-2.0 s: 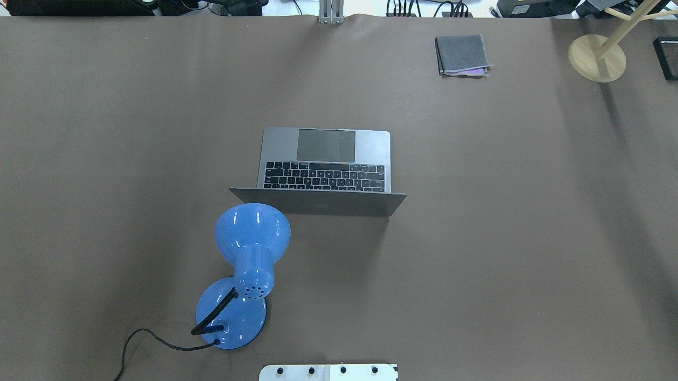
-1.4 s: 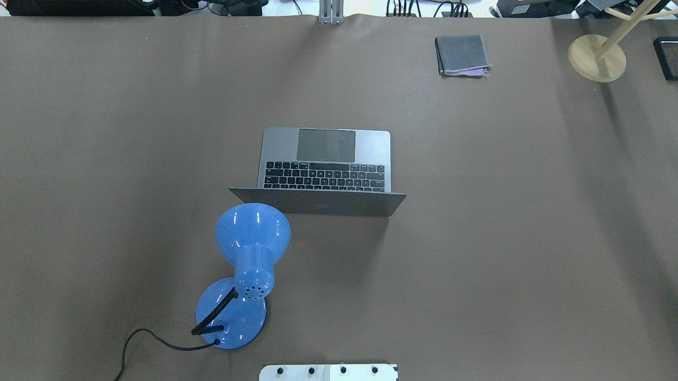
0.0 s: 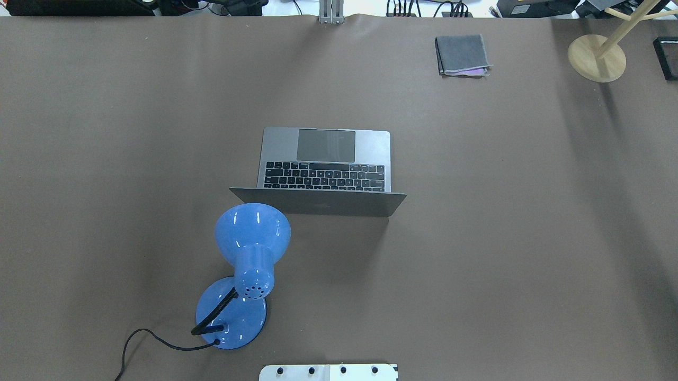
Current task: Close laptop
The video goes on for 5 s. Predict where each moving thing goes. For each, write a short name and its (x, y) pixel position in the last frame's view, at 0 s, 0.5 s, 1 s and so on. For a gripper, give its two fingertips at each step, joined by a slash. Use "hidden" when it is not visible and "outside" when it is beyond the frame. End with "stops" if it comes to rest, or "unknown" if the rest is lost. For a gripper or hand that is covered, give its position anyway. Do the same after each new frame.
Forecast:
robot's left gripper: outside outside/(23, 98) (73, 116)/(103, 123) (111, 148)/(142, 150) (143, 175)/(163, 173) (185, 200)/(185, 200) (208, 205)/(208, 205) (217, 203)/(217, 203) (221, 206)/(221, 206) (225, 206)/(225, 206) (228, 206)/(228, 206)
robot's right gripper: outside (664, 157)/outside (620, 166)/(653, 167) (567, 189)/(603, 194) (539, 217)/(562, 221) (510, 233)/(510, 233) (465, 255)/(465, 255) (432, 258)/(432, 258) (417, 255)/(417, 255) (395, 243)/(395, 243) (390, 225)/(390, 225)

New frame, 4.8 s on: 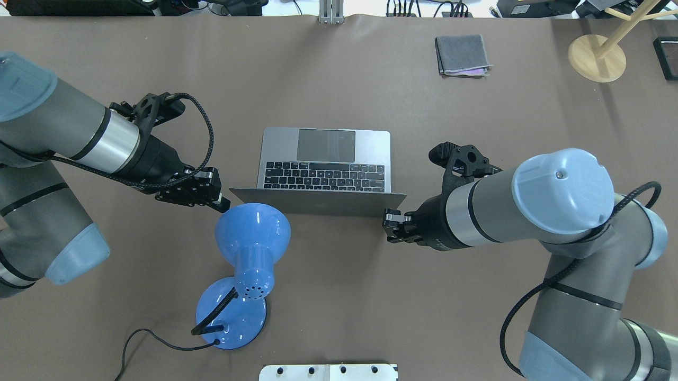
robot's left gripper: (226, 206)/(226, 206) (234, 208)/(234, 208) (241, 209)/(241, 209) (242, 207)/(242, 207) (244, 194)/(244, 194) (246, 172)/(246, 172) (249, 155)/(249, 155) (253, 141)/(253, 141) (254, 133)/(254, 133) (259, 125)/(259, 125) (265, 129)/(265, 129)
robot's right gripper: (390, 233)/(390, 233) (389, 210)/(389, 210) (390, 204)/(390, 204) (393, 197)/(393, 197) (393, 189)/(393, 189) (395, 176)/(395, 176) (399, 157)/(399, 157) (395, 143)/(395, 143) (389, 139)/(389, 139) (385, 136)/(385, 136) (381, 134)/(381, 134)

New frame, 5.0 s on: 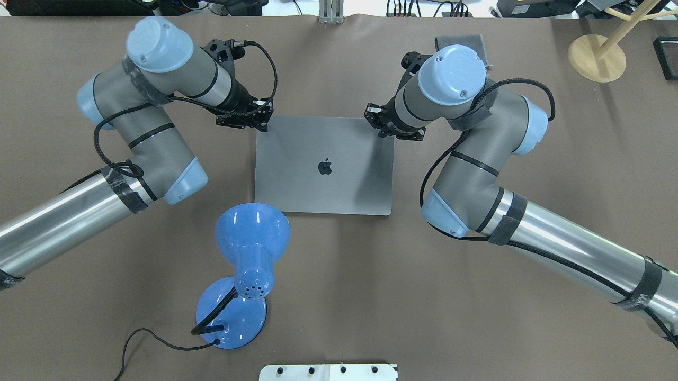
robot's left gripper: (265, 128)/(265, 128) (269, 140)/(269, 140) (272, 143)/(272, 143) (255, 121)/(255, 120) (124, 104)/(144, 107) outside outside outside outside stops
robot's right gripper: (381, 134)/(381, 134) (378, 140)/(378, 140) (375, 140)/(375, 140) (400, 115)/(400, 115) (502, 114)/(520, 118) (656, 143)/outside outside outside outside stops

